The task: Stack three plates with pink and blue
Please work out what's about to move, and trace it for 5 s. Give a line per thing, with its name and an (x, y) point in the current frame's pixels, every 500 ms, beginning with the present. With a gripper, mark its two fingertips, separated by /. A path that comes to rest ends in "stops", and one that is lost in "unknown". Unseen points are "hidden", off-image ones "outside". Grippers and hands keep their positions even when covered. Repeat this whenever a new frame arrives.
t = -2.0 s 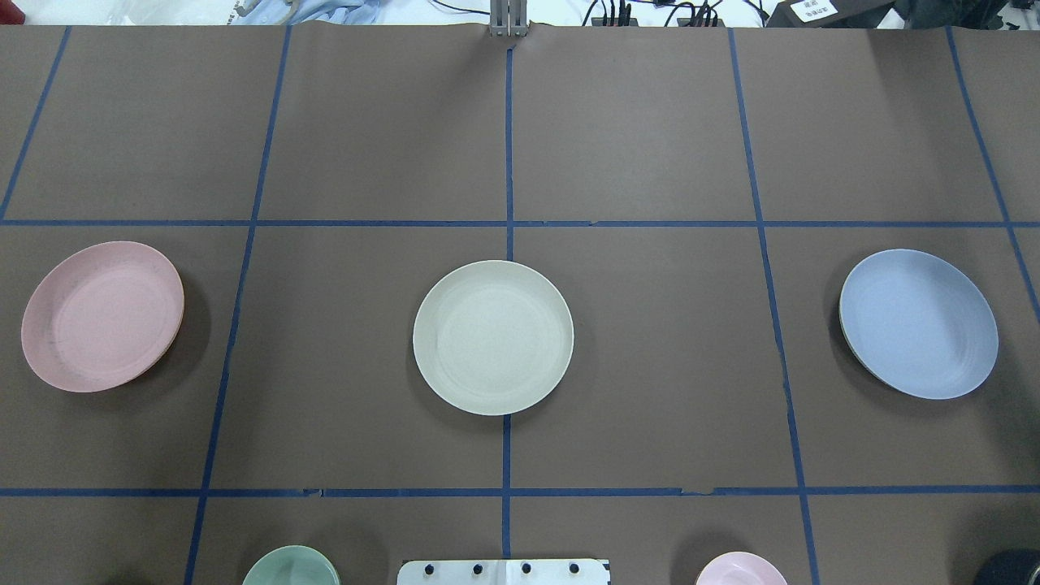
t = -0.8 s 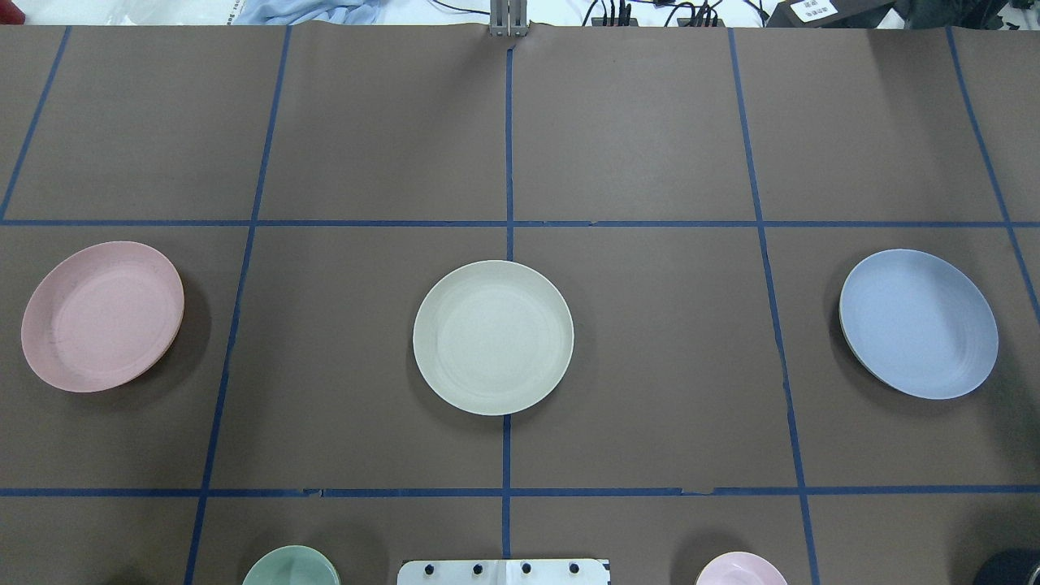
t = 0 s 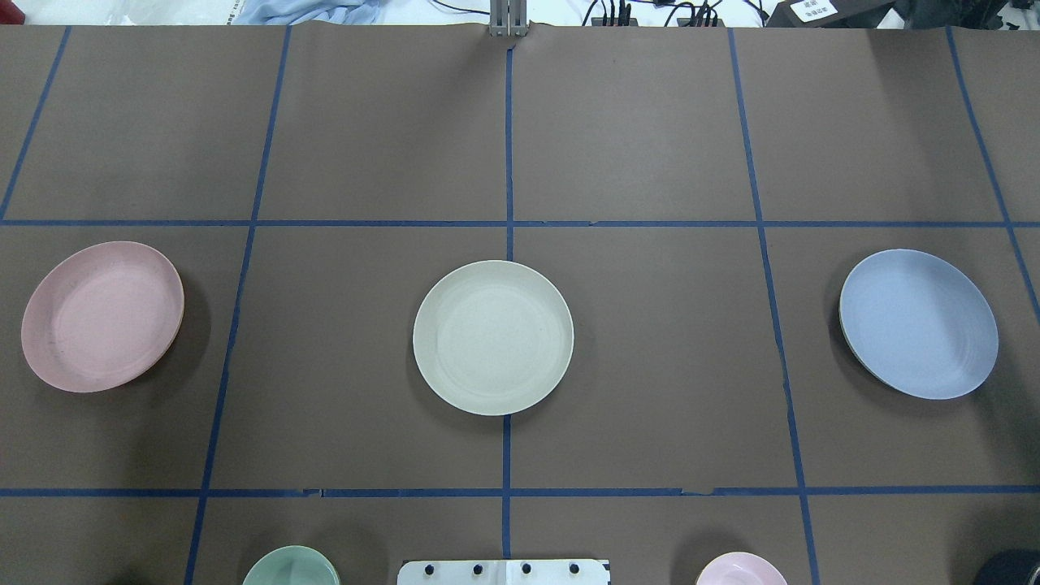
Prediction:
pink plate: (102, 317) (102, 317) (102, 317) (102, 317) (149, 300) (296, 270) (460, 314) (488, 330) stops
robot's left gripper: outside outside/(15, 312) (3, 299)/(42, 309) (42, 316)/(52, 318) (86, 293)/(89, 293) (224, 271)/(226, 270) (378, 317)/(381, 316) (409, 331)/(412, 330) (406, 329)/(420, 326) (388, 322)/(433, 312) (381, 311)/(432, 298)
robot's right gripper: outside outside outside outside outside outside (1036, 244)/outside (1031, 248)/outside (1026, 254)/outside (1012, 269)/outside (1011, 312)/outside

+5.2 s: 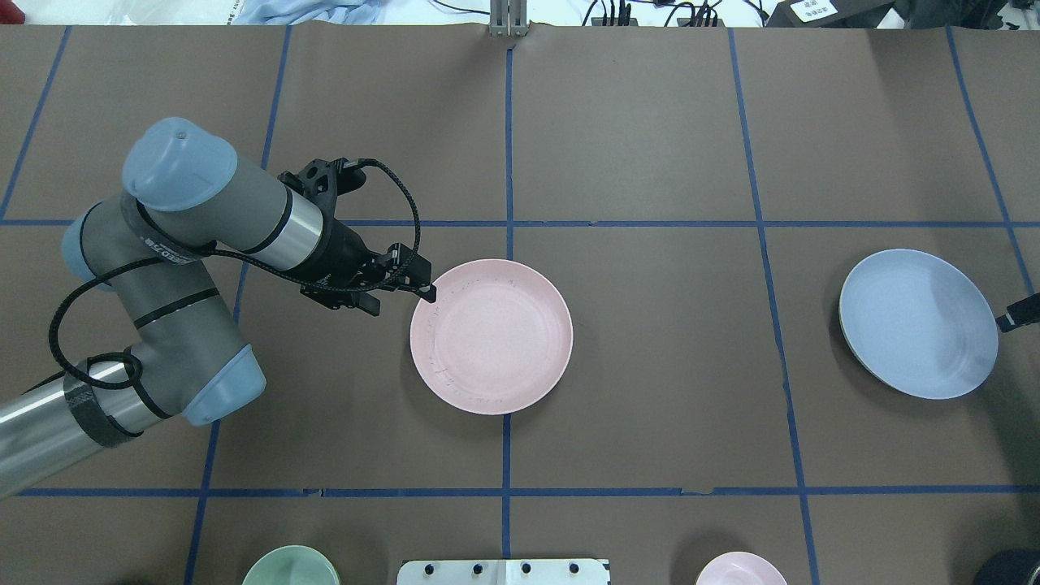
blue plate: (918, 323) (918, 323) (917, 323) (896, 311) (871, 297) (728, 268) (556, 296) (491, 336) stops
robot's left gripper: (379, 307)/(430, 295) (378, 306)/(429, 294) (378, 307)/(429, 295) (378, 307)/(429, 295) (376, 308)/(427, 295) (368, 306)/(418, 294) (312, 262)/(360, 255) (280, 242)/(327, 238) stops
robot's right gripper: (1002, 320)/outside (972, 301)/(1022, 292) (950, 300)/(997, 291) (957, 302)/(970, 300) (941, 284)/(944, 284) (828, 264)/(831, 266) (620, 320)/(623, 322) (568, 362)/(571, 364) (554, 356)/(558, 357) (561, 349)/(564, 351) (558, 329)/(589, 345)

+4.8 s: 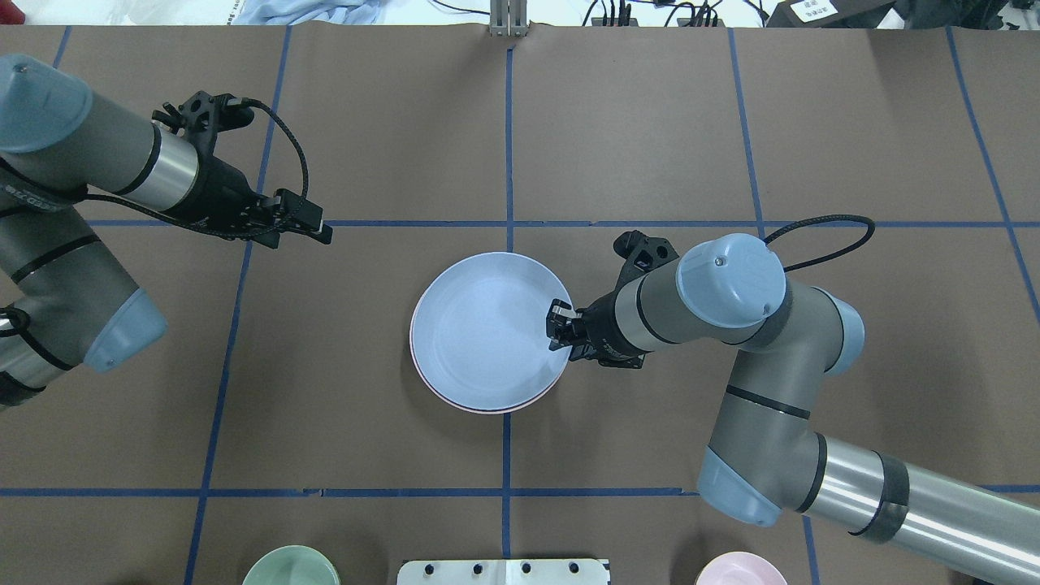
robot's left gripper: (278, 242)/(326, 238) (254, 252)/(302, 250) (129, 237)/(177, 251) outside/(3, 240) outside outside outside outside outside outside outside
robot's right gripper: (560, 345)/(570, 350) (605, 292)/(656, 322) (772, 276)/(828, 294) (957, 267)/(1016, 271) outside outside outside outside outside outside outside

